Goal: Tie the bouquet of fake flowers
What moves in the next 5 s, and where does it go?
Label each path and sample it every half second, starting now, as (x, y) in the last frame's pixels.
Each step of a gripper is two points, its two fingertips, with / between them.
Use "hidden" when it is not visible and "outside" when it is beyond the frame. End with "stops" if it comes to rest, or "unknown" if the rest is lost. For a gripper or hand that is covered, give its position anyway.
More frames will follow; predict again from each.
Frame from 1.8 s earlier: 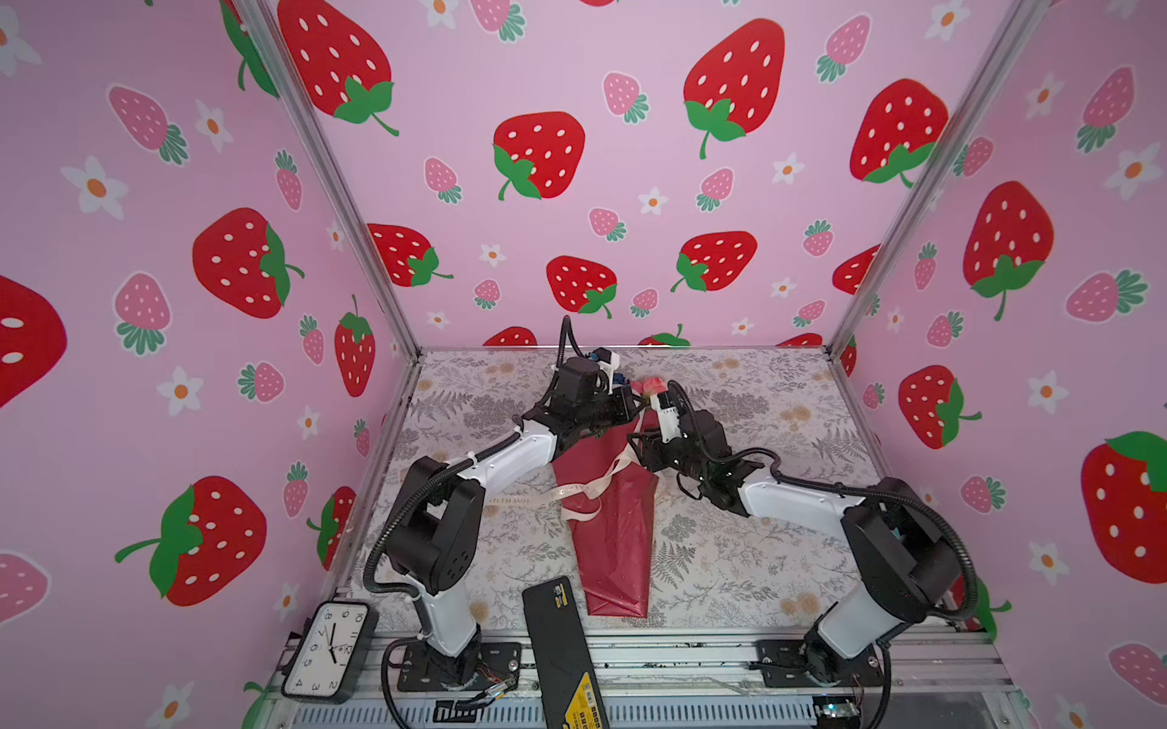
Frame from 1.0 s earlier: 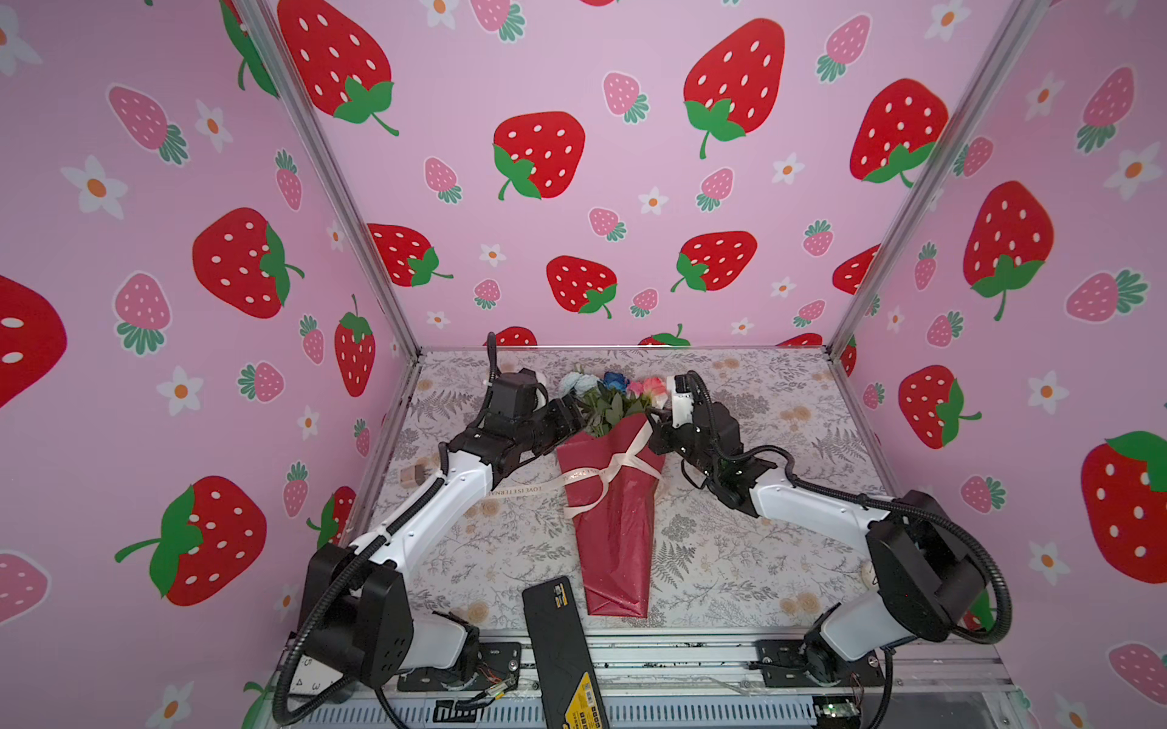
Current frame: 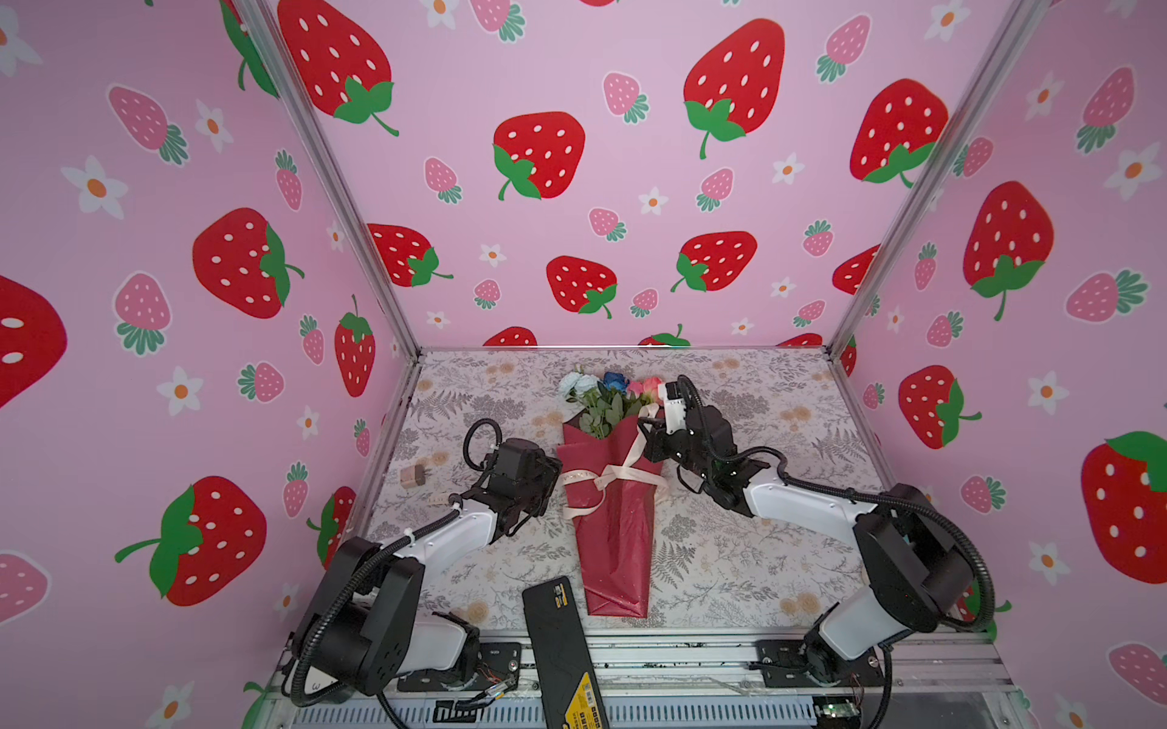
cream ribbon: (602, 477) (602, 477) (602, 477) (602, 479) (603, 481) (605, 484) (610, 488) (618, 488) (623, 493) (629, 497) (636, 498)
left gripper: (558, 467)/(551, 487) (559, 473)/(553, 491) (560, 480)/(556, 491) (544, 481)/(540, 490) (523, 481)/(521, 489) (507, 480)/(506, 487) (510, 475)/(508, 482) (511, 472)/(509, 480) (496, 476)/(494, 484) (479, 484)/(477, 492) (465, 492)/(463, 499)
right gripper: (640, 421)/(642, 430) (640, 421)/(642, 430) (640, 421)/(642, 430) (657, 433)/(659, 442) (679, 449)/(680, 457) (700, 464)/(700, 471) (718, 477)/(718, 484) (742, 492)/(742, 500) (770, 504)/(770, 512) (802, 502)/(802, 509) (839, 492)/(841, 499)

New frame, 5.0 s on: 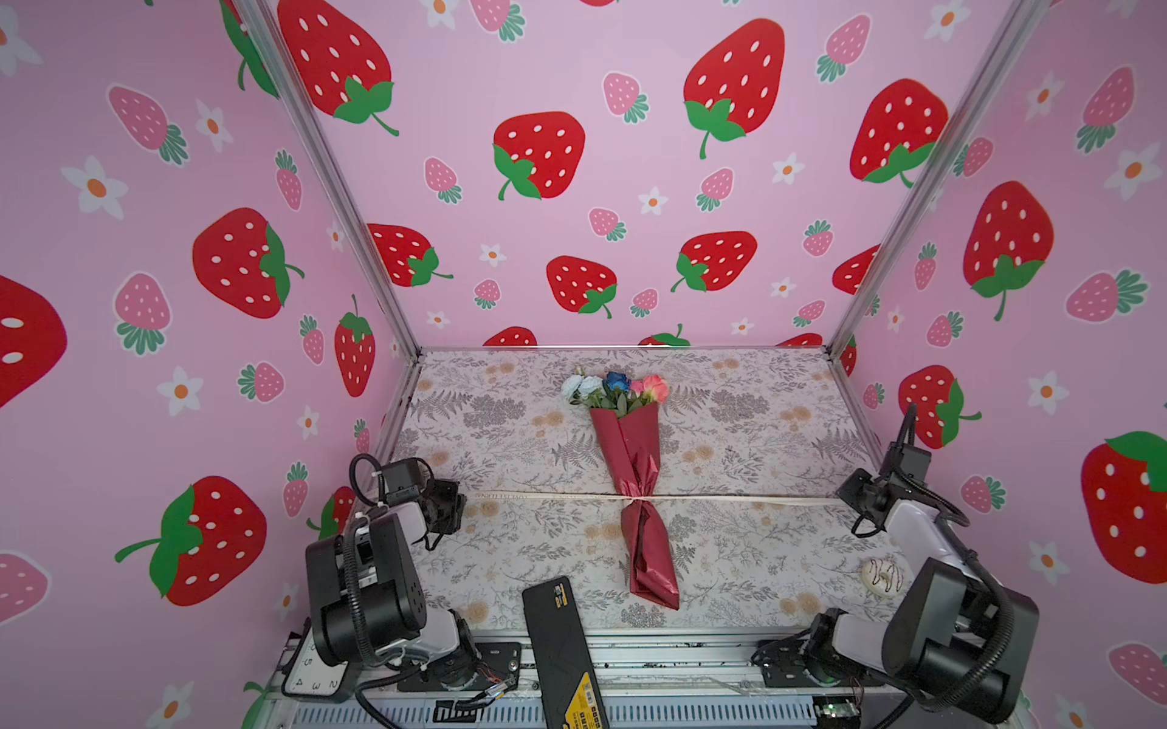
left gripper: (465, 492)/(463, 499) (468, 486)/(465, 505) (537, 496)/(531, 519) (622, 510)/(613, 533) (655, 527)/(640, 552) (651, 539)/(634, 563) (653, 541)/(636, 565) (597, 500)/(579, 522) (573, 491)/(554, 510) stops
right gripper: (839, 492)/(841, 499) (833, 492)/(835, 499) (820, 491)/(822, 498) (806, 489)/(808, 496) (800, 490)/(802, 498) (804, 492)/(806, 499) (811, 488)/(813, 496) (814, 487)/(816, 494) (818, 479)/(817, 493) (801, 463)/(800, 484) (768, 445)/(773, 470)

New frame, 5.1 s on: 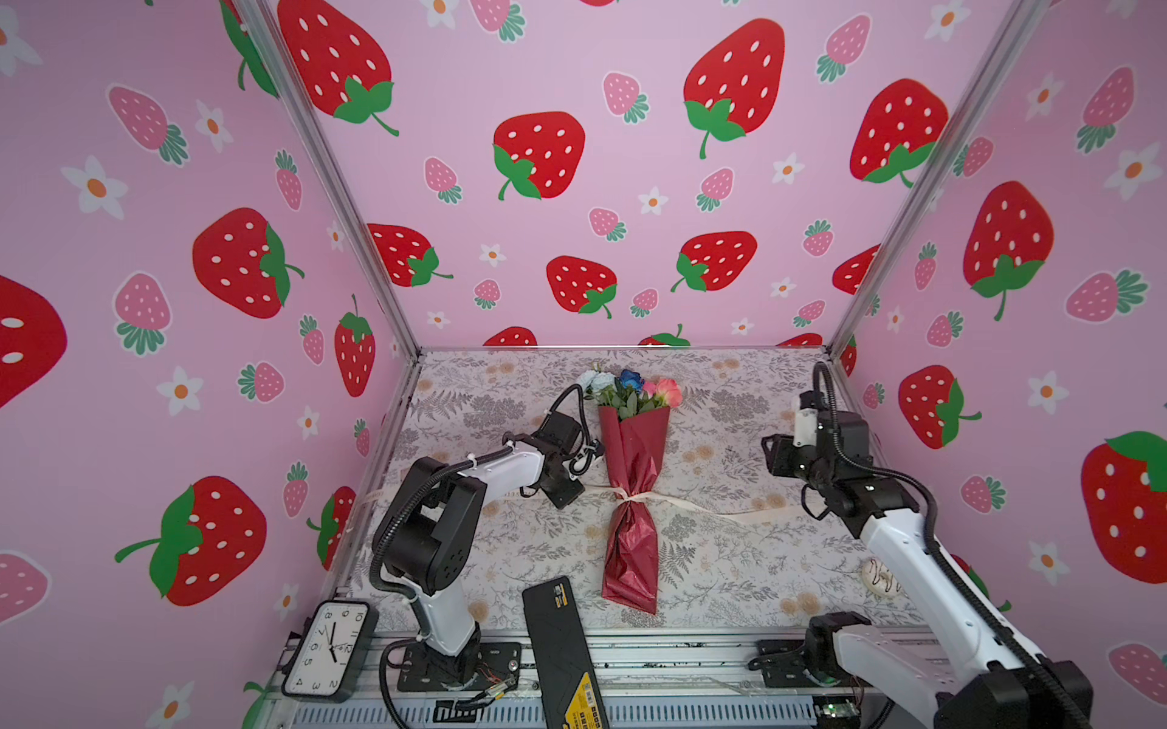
fake flower bouquet in red wrap: (631, 476) (631, 476) (631, 476) (631, 476) (628, 474) (608, 465) (617, 465) stops
cream ribbon: (627, 498) (627, 498) (627, 498) (627, 498) (621, 493) (601, 486) (610, 485) (615, 485) (620, 485) stops
left gripper: (582, 490)/(562, 507) (572, 466)/(556, 488) (522, 445)/(508, 466) (490, 435)/(476, 455) (499, 434)/(485, 453) (541, 427)/(528, 451) (584, 453)/(572, 468) (602, 451)/(593, 462) (618, 448)/(612, 456) stops
right gripper: (764, 443)/(770, 468) (637, 476)/(646, 496) (586, 494)/(600, 510) (573, 500)/(590, 513) (584, 489)/(591, 498) (599, 470)/(604, 477) (615, 470)/(621, 477) (623, 468)/(628, 476) (628, 465)/(636, 478) (677, 441)/(691, 473) (792, 451)/(785, 477)

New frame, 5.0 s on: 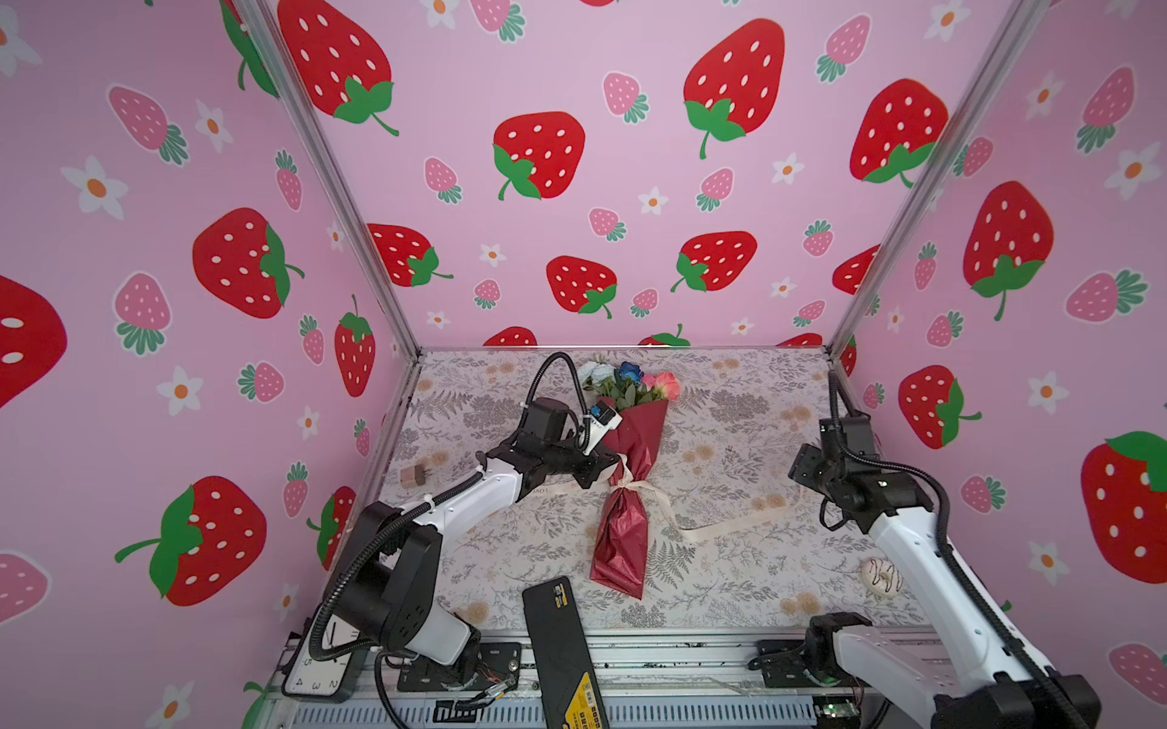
cream ribbon: (627, 487) (627, 488) (627, 488) (627, 488) (629, 487) (629, 479) (625, 466) (607, 457) (574, 467) (565, 490) (573, 490)
left gripper: (622, 456)/(618, 461) (635, 458)/(630, 465) (641, 459)/(635, 466) (642, 458)/(636, 465) (643, 458)/(638, 465) (645, 467)/(639, 475) (642, 488)/(637, 497) (645, 503)/(640, 512) (649, 519)/(642, 527) (649, 519)/(642, 527) (642, 507)/(634, 516)
right gripper: (800, 452)/(791, 477) (798, 481)/(789, 501) (794, 491)/(787, 508) (790, 490)/(785, 504) (784, 469)/(782, 476) (741, 409)/(741, 416) (657, 351)/(660, 358) (587, 354)/(591, 361) (522, 414)/(527, 421) (516, 467)/(538, 474) (609, 375)/(624, 395)

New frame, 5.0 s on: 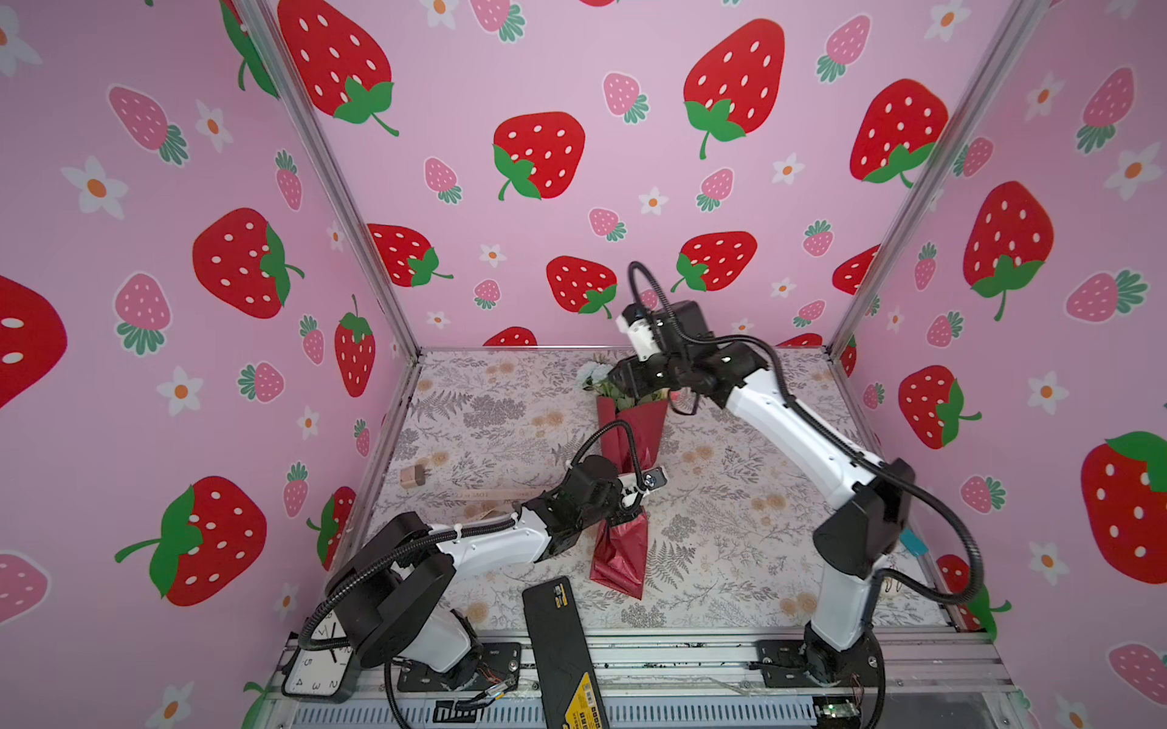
cream ribbon: (573, 490) (583, 488) (592, 484) (596, 481) (596, 481) (596, 481) (596, 481) (596, 481) (598, 485) (598, 486) (618, 486)
left gripper: (642, 507)/(634, 516) (625, 470)/(618, 477) (613, 445)/(608, 453) (617, 428)/(613, 436) (620, 436)/(616, 443) (620, 436)/(616, 443) (620, 436)/(616, 443) (620, 436)/(616, 443) (616, 436)/(613, 443) (613, 439)/(610, 446) (627, 445)/(623, 453)
right gripper: (609, 375)/(624, 395) (709, 408)/(722, 445) (597, 531)/(613, 554) (527, 548)/(544, 564) (499, 534)/(516, 546) (498, 520)/(515, 531) (500, 525)/(509, 532) (514, 532)/(522, 539) (552, 539)/(560, 547) (630, 524)/(636, 532) (689, 512)/(692, 520)

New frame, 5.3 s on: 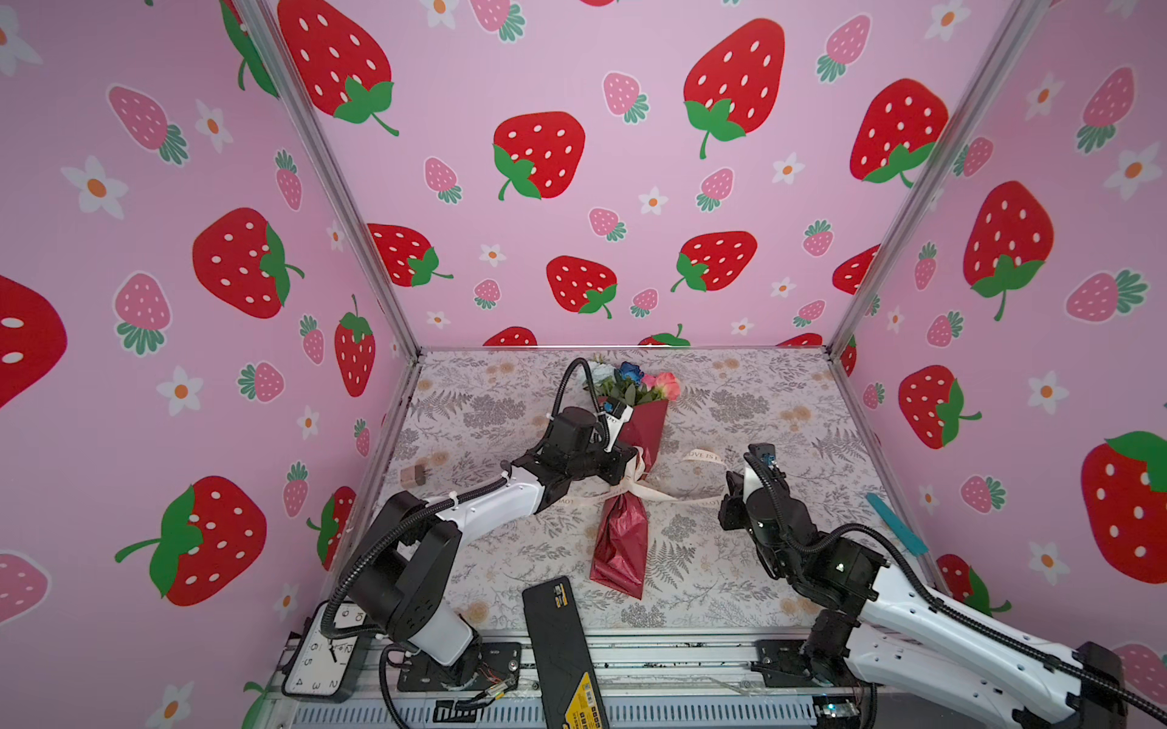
left gripper: (638, 450)/(633, 457) (605, 467)/(602, 477) (598, 483)/(594, 496) (594, 498)/(591, 519) (593, 499)/(589, 521) (615, 491)/(606, 512) (637, 483)/(623, 502) (647, 481)/(631, 498) (644, 481)/(628, 497) stops
right gripper: (722, 505)/(722, 514) (737, 505)/(737, 514) (737, 518)/(737, 527) (718, 505)/(718, 529) (645, 519)/(658, 541) (651, 515)/(664, 537) (656, 511)/(670, 532) (658, 518)/(675, 539) (655, 515)/(670, 536) (652, 513)/(666, 533) (649, 510)/(662, 530)

